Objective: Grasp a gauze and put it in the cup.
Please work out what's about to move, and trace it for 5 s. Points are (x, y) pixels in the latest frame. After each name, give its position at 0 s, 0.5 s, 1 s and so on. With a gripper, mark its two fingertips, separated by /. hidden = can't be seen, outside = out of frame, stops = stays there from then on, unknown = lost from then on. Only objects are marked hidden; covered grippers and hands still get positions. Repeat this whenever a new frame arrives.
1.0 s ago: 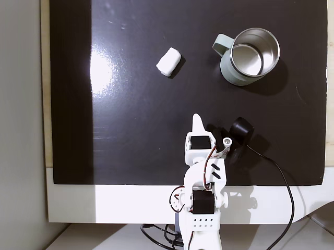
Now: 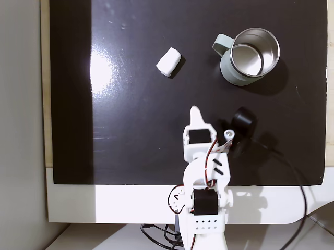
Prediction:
gripper: (195, 107)/(195, 107) (202, 81)/(202, 81) (206, 70)/(206, 70) (204, 68)/(200, 60) (197, 59)/(180, 45) (187, 60)/(169, 49) (179, 66)/(162, 57) (178, 69)/(163, 61) (178, 69)/(175, 67) (173, 61)/(169, 59) (177, 53)/(173, 51)

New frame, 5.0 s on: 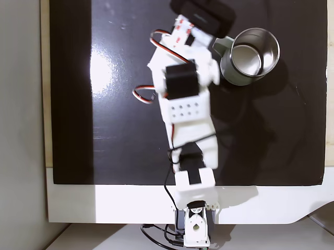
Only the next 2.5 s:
gripper: (177, 53)/(173, 51) (233, 46)/(231, 42) (263, 48)/(263, 43) (270, 52)/(270, 47) (266, 52)/(267, 47) (264, 51)/(265, 23)

